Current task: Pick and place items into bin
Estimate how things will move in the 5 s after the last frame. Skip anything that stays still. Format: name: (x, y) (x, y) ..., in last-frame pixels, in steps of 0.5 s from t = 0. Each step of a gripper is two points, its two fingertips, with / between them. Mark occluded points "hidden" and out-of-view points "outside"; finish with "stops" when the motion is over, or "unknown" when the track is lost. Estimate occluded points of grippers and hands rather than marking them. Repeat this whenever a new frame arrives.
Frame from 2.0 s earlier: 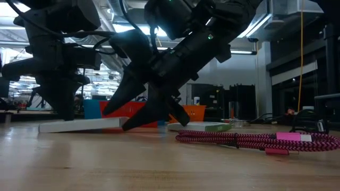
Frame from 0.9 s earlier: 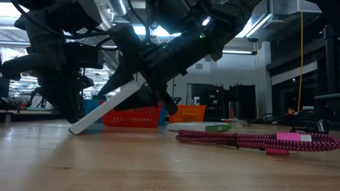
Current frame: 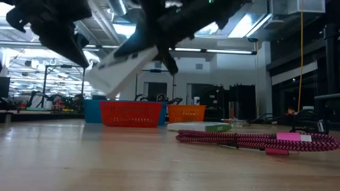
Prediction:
flat white box: (121, 72) (137, 53) (153, 64) (153, 77) (152, 91) (152, 98) (151, 101) hidden hidden hidden hidden
robot's left gripper: (87, 67)/(87, 67) (88, 55)/(88, 55) (92, 55)/(92, 55) (96, 51)/(95, 51) (96, 50)/(96, 50) (96, 50)/(96, 50) (96, 51)/(96, 50) (96, 51)/(96, 50) (96, 52)/(96, 52) (101, 59)/(101, 59) (105, 62)/(105, 62)
robot's right gripper: (119, 57)/(120, 59) (136, 41)/(137, 43) (153, 54)/(154, 55) (151, 73)/(152, 74) (149, 85)/(150, 86) (148, 87)/(150, 90) (148, 85)/(150, 86) (157, 75)/(158, 76) (173, 65)/(173, 65) (223, 70)/(223, 70) (277, 92)/(276, 92)

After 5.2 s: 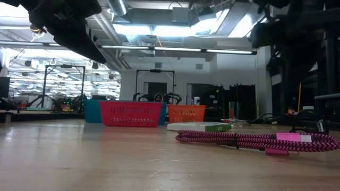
coiled black cable: (309, 124) (309, 124) (304, 125) (287, 116) (232, 63) (196, 39) (175, 45) (157, 60) (145, 80) (139, 92) (136, 103)
robot's left gripper: (105, 62)/(105, 62) (105, 61)/(105, 61) (105, 61)/(105, 61) (104, 62)/(104, 62) (100, 62)/(100, 62) (100, 62)/(100, 62) (100, 62)/(100, 62) (98, 65)/(98, 65) stops
robot's right gripper: (289, 92)/(287, 93) (319, 108)/(302, 107) (336, 149)/(311, 142) (303, 134)/(302, 134) (236, 69)/(236, 69) (192, 39)/(192, 39) (176, 45)/(176, 45) (147, 70)/(147, 70) (146, 73)/(146, 73) (140, 96)/(140, 96) (141, 96)/(142, 97)

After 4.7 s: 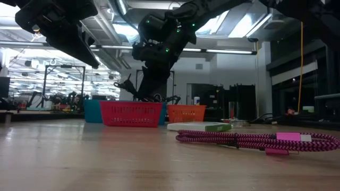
coiled black cable: (137, 94) (136, 109) stops
pink braided cable: (259, 142) (259, 142) (259, 142) (259, 142) (259, 142) (259, 142) (256, 141) (234, 121) (199, 74) (186, 56) (182, 55)
robot's left gripper: (97, 66)/(97, 66) (97, 66)/(97, 66) (92, 71)/(92, 71) (91, 71)/(91, 71) (93, 70)/(93, 70) (91, 69)/(91, 69) (91, 69)/(90, 69) (89, 69)/(89, 69) (95, 57)/(95, 57) (110, 54)/(110, 54) (108, 52)/(108, 52)
robot's right gripper: (139, 96)/(139, 96) (147, 89)/(147, 90) (169, 68)/(169, 68) (224, 56)/(224, 56) (238, 38)/(237, 48) (246, 116)/(246, 118) (245, 171)/(246, 162) (235, 146)/(235, 146) (191, 70)/(191, 70) (183, 60)/(183, 60) (180, 50)/(180, 50)

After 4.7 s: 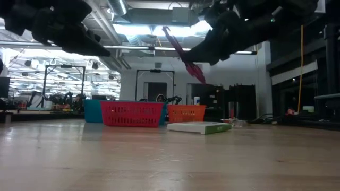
pink braided cable: (185, 56) (180, 54) (174, 54) (163, 62) (152, 69) (147, 80) (145, 93) (142, 106) stops
robot's left gripper: (109, 54)/(109, 54) (110, 49)/(109, 49) (111, 47)/(110, 47) (113, 50)/(113, 50) (113, 50)/(113, 50) (113, 50)/(113, 50) (113, 50)/(113, 50) (113, 50)/(113, 50) (112, 49)/(112, 49) (127, 61)/(126, 61) (136, 69)/(136, 69)
robot's right gripper: (182, 58)/(182, 58) (180, 50)/(180, 50) (167, 58)/(167, 58) (155, 64)/(155, 64) (152, 66)/(152, 66) (141, 83)/(141, 83) (140, 83)/(141, 83) (149, 83)/(149, 84) (189, 87)/(189, 87) (226, 115)/(226, 115) (222, 116)/(222, 116)

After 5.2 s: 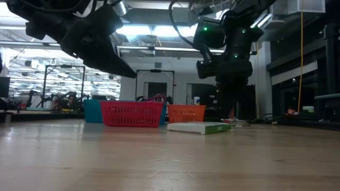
green and white box: (199, 127) (197, 126) (197, 126) (195, 126) (194, 126) (193, 126) (192, 121) (194, 116) (192, 94) (171, 64) (137, 52)
robot's left gripper: (136, 75)/(136, 75) (138, 74)/(138, 74) (150, 74)/(147, 77) (170, 96)/(164, 110) (162, 108)/(153, 122) (171, 114)/(163, 128) (176, 110)/(169, 122) (175, 111)/(173, 113) (170, 103)/(170, 104) (158, 55)/(157, 56) (117, 40)/(117, 41)
robot's right gripper: (223, 117)/(223, 117) (224, 126)/(224, 126) (225, 127)/(225, 127) (225, 128)/(225, 128) (224, 127)/(224, 127) (222, 127)/(222, 127) (222, 127)/(222, 127) (221, 126)/(221, 126) (224, 103)/(224, 103) (223, 83)/(223, 83) (206, 88)/(206, 88)

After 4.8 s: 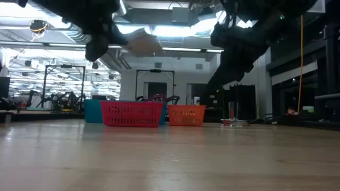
green and white box: (142, 44) (129, 65) (116, 86) (110, 98) (112, 101) (113, 102) hidden hidden hidden hidden hidden
robot's left gripper: (128, 41)/(128, 42) (115, 55)/(115, 57) (104, 83)/(104, 84) (102, 94)/(102, 95) (109, 92)/(108, 96) (111, 86)/(111, 90) (115, 78)/(115, 79) (109, 43)/(109, 43) (99, 52)/(99, 52) (95, 53)/(95, 53) (96, 52)/(96, 52)
robot's right gripper: (208, 88)/(208, 88) (204, 87)/(204, 87) (202, 87)/(202, 87) (200, 86)/(200, 86) (200, 86)/(200, 86) (200, 86)/(200, 86) (196, 75)/(196, 75) (201, 55)/(201, 55) (204, 64)/(204, 64) (214, 46)/(214, 46) (230, 44)/(230, 44)

